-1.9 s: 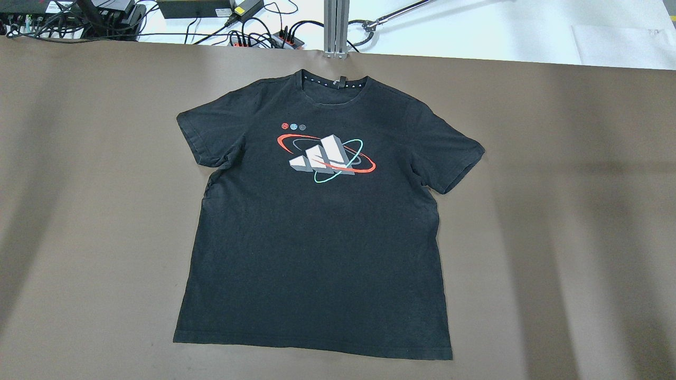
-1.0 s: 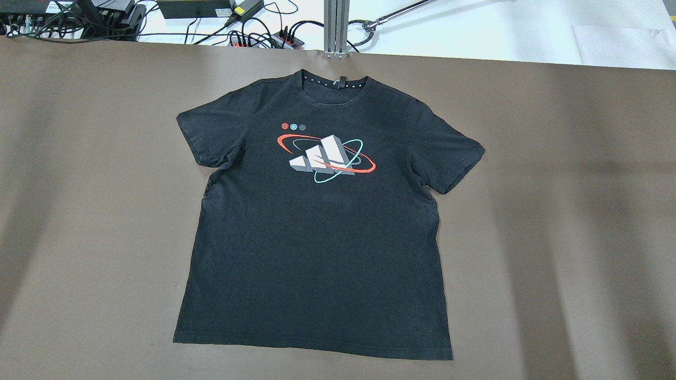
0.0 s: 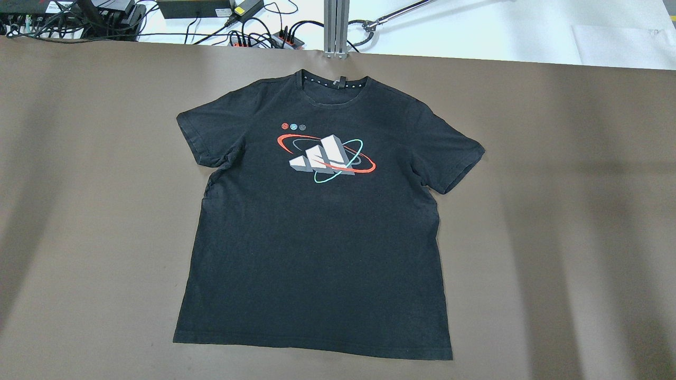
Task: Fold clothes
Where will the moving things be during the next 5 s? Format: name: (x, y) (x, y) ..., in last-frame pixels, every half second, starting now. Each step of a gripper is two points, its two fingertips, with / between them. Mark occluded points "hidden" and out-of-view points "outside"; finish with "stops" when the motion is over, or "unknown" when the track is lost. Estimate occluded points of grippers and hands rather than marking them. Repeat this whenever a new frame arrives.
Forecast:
robot's left gripper: outside outside outside outside/(5, 59) (51, 41)/(93, 51) (129, 45)/(163, 46) (168, 56)/(199, 56) (177, 66)/(208, 66) stops
robot's right gripper: outside outside outside (662, 144)/outside (587, 122)/(626, 110) (505, 114)/(540, 113) (478, 128)/(510, 128) (468, 145)/(499, 145) (463, 146)/(493, 146) (465, 148)/(483, 148) (464, 145)/(465, 145)

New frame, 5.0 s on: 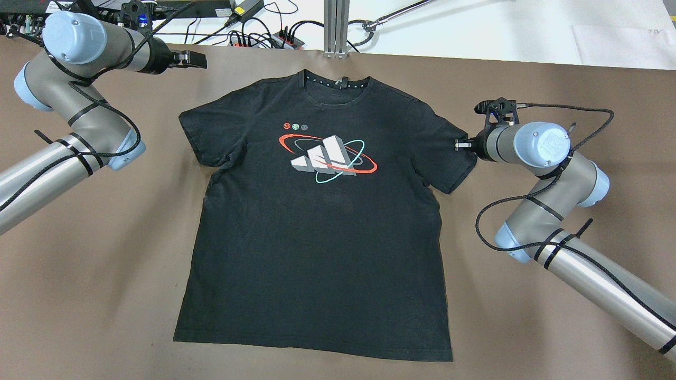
robot's left gripper: (175, 64)/(206, 64) (174, 62)/(205, 62) (173, 64)/(204, 64) (175, 62)/(206, 62) (174, 62)/(205, 64) (163, 84)/(193, 90) (172, 110)/(202, 117) (172, 114)/(199, 121) (182, 117)/(190, 119) (195, 110)/(195, 110) (237, 98)/(237, 98)
robot's right gripper: (463, 145)/(464, 145) (430, 120)/(431, 120) (388, 107)/(389, 107) (368, 108)/(377, 108) (349, 99)/(382, 103) (356, 100)/(390, 104) (358, 105)/(392, 109) (372, 107)/(406, 111) (399, 104)/(432, 108) (410, 108)/(443, 111) (413, 109)/(446, 112)

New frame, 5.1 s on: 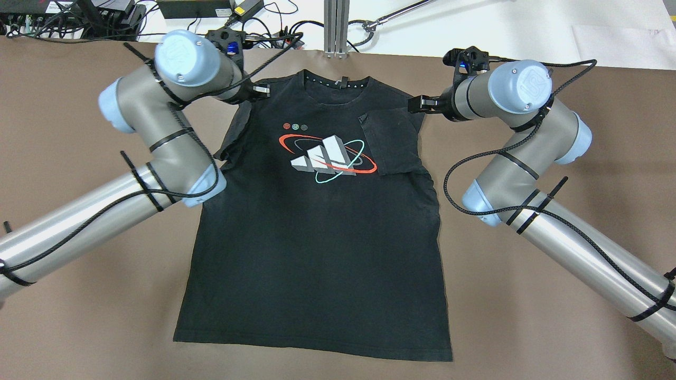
robot's left gripper: (258, 97)/(258, 97) (282, 92)/(283, 92) (284, 89)/(292, 89) (275, 91)/(309, 89) (258, 115)/(292, 114) (237, 143)/(269, 142) (204, 168)/(236, 165) (167, 188)/(199, 184) (152, 194)/(184, 190) stops
robot's right gripper: (413, 110)/(447, 112) (418, 112)/(451, 115) (422, 114)/(455, 114) (430, 120)/(463, 117) (441, 131)/(478, 133) (480, 171)/(519, 179) (500, 199)/(537, 208) (493, 225)/(528, 233) (475, 250)/(509, 255) (463, 255)/(497, 259) (457, 255)/(491, 260)

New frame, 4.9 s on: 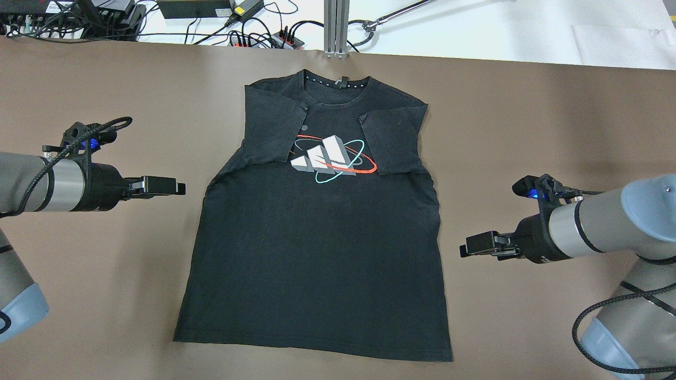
robot's left gripper: (153, 193)/(185, 190) (156, 200)/(188, 196) (165, 216)/(197, 212) (167, 217)/(199, 214) (168, 217)/(200, 215) (169, 217)/(202, 214) (171, 216)/(204, 214) (170, 222)/(201, 219) (178, 270)/(209, 266) (178, 304)/(210, 301) (179, 325)/(212, 324)
robot's right gripper: (462, 252)/(496, 255) (443, 280)/(476, 284) (446, 306)/(478, 311) (433, 331)/(464, 335) (425, 345)/(457, 348) (426, 348)/(452, 350) (434, 348)/(435, 348) (431, 343)/(432, 344) (432, 330)/(433, 330) stops

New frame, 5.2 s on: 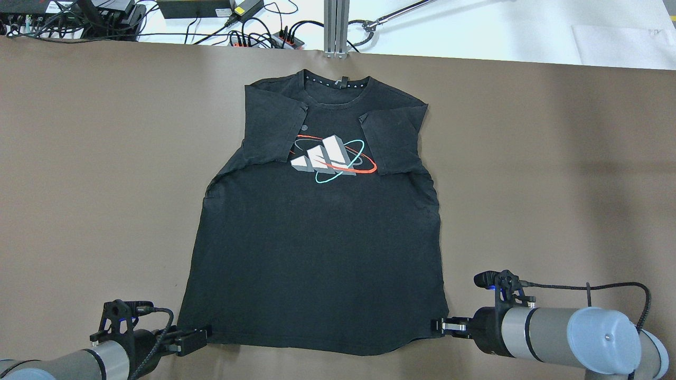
black t-shirt: (321, 221) (321, 221) (322, 221) (322, 221) (324, 221) (328, 224) (334, 240) (339, 256) (340, 241) (340, 223) (343, 215)
robot's left gripper: (180, 329)/(212, 329) (176, 328)/(209, 328) (176, 326)/(206, 326) (191, 321)/(198, 321) (204, 321)/(205, 321) (203, 308)/(204, 308) (203, 343)/(204, 343) (203, 319)/(204, 319) (199, 261)/(200, 260) (200, 218)/(200, 217) (230, 180)/(231, 179)
robot's right gripper: (432, 325)/(433, 325) (432, 325)/(433, 325) (432, 325)/(433, 325) (432, 325)/(433, 325) (430, 324)/(431, 324) (445, 324)/(446, 324) (490, 379)/(491, 379) (481, 330)/(481, 330) (483, 261)/(484, 261) (465, 199)/(466, 199) (462, 164)/(463, 164)

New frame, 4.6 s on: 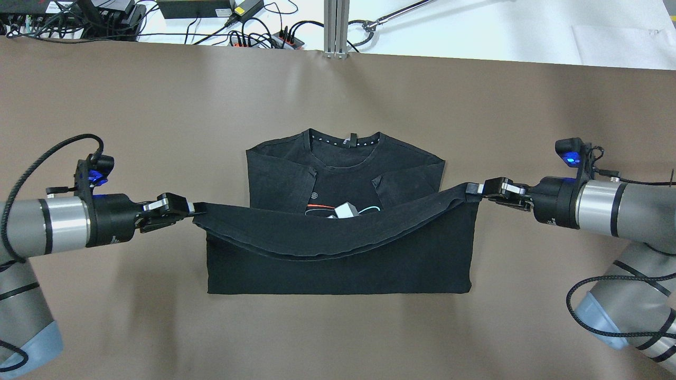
black t-shirt: (340, 221) (344, 213) (345, 201) (345, 189) stops
robot's left gripper: (207, 208)/(208, 208) (234, 165)/(235, 165) (219, 138)/(219, 137) (212, 130)/(212, 129) (225, 123)/(225, 123) (227, 125)/(228, 124) (211, 131)/(231, 119) (210, 129)/(234, 116) stops
robot's right gripper: (466, 188)/(467, 188) (459, 154)/(459, 154) (468, 143)/(469, 143) (477, 132)/(478, 133) (466, 124)/(466, 125) (463, 123)/(466, 125) (464, 126)/(478, 134) (458, 161)/(483, 174) (455, 214)/(480, 226) (448, 238)/(470, 248) (451, 243)/(475, 254)

